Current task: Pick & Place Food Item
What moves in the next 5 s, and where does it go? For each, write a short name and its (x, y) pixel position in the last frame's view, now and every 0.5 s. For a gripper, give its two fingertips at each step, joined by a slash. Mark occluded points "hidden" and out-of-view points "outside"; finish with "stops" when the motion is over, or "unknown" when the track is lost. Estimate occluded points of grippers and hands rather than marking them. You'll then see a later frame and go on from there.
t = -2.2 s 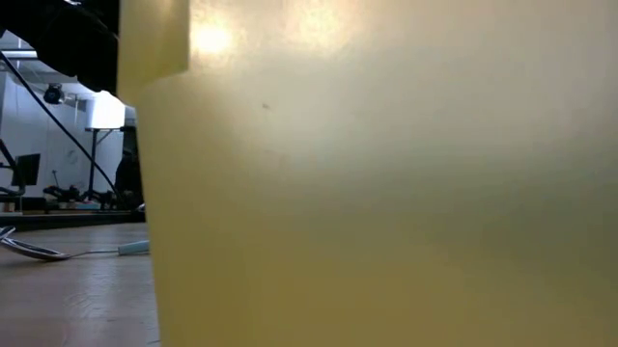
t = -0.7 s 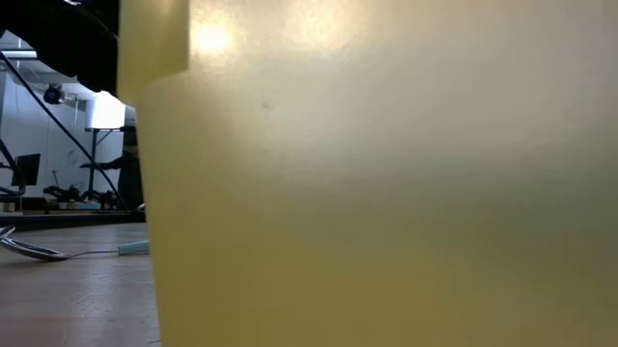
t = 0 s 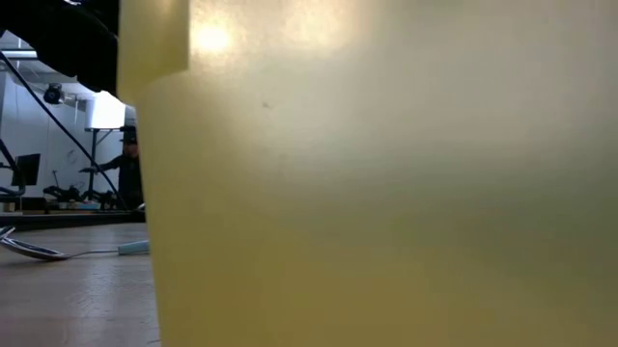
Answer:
robot's left gripper: (178, 110)/(164, 103) (178, 110)/(164, 103) (178, 110)/(164, 103) (178, 111)/(164, 103) (178, 111)/(164, 103) (167, 121)/(167, 88) (133, 108)/(123, 56) (67, 105)/(69, 56) outside outside outside
robot's right gripper: (368, 42)/(364, 50) (361, 72)/(358, 86) (415, 27)/(402, 50) stops

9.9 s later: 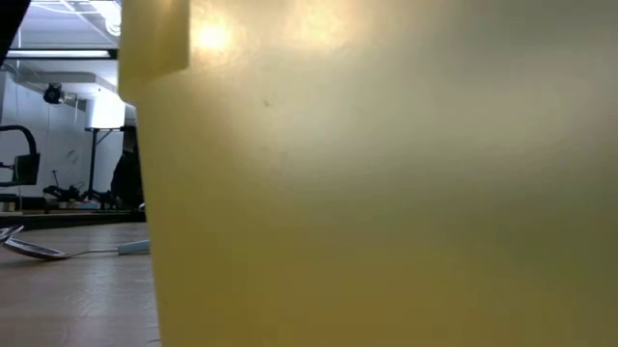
robot's left gripper: outside outside outside outside outside outside outside outside outside outside (471, 17)/outside

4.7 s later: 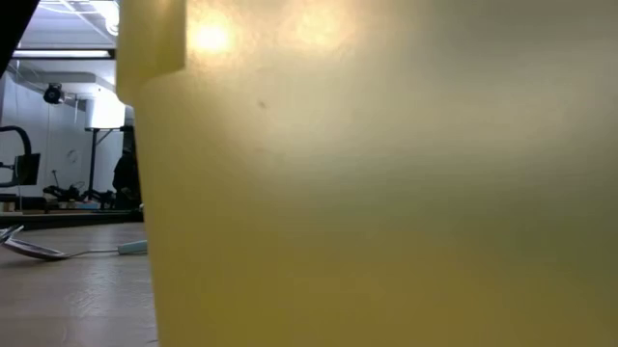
robot's left gripper: outside (376, 19)/outside (263, 43)/(253, 28) (236, 37)/(224, 22) (202, 58)/(186, 45) (199, 59)/(182, 50) (198, 61)/(182, 52) (198, 60)/(182, 52) (192, 89)/(174, 83) (166, 147)/(143, 146) (162, 153)/(139, 152)
robot's right gripper: (417, 29)/(403, 51) (417, 29)/(403, 51) (417, 28)/(403, 50) (417, 28)/(403, 50) (417, 28)/(403, 50) (417, 28)/(403, 50) (417, 28)/(403, 50) (417, 28)/(403, 50) (417, 28)/(403, 50) (416, 24)/(403, 50) (398, 97)/(407, 110)

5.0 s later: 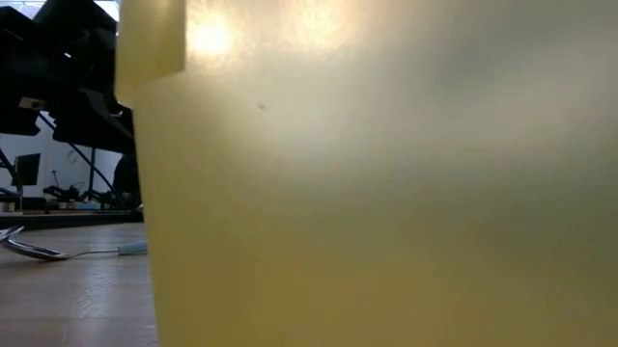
robot's right gripper: (398, 97)/(407, 110) (369, 128)/(390, 125) (396, 179)/(422, 166) (399, 216)/(421, 196) (399, 230)/(421, 209) (402, 235)/(424, 214) (401, 241)/(425, 221) (398, 240)/(419, 229) (395, 244)/(408, 239) (399, 246)/(405, 244) (401, 245)/(401, 245)

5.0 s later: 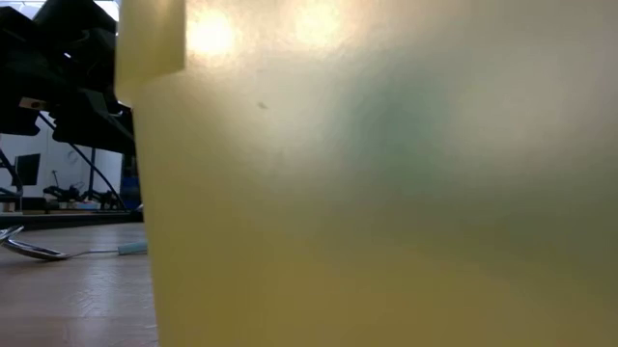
robot's right gripper: (401, 245)/(401, 245) (426, 239)/(426, 239) (424, 235)/(424, 235) (422, 234)/(422, 234) (421, 235)/(423, 234) (407, 228)/(417, 225) (384, 219)/(399, 212) (386, 233)/(402, 225) (391, 239)/(406, 230) (398, 236)/(403, 233) (401, 234)/(401, 234)

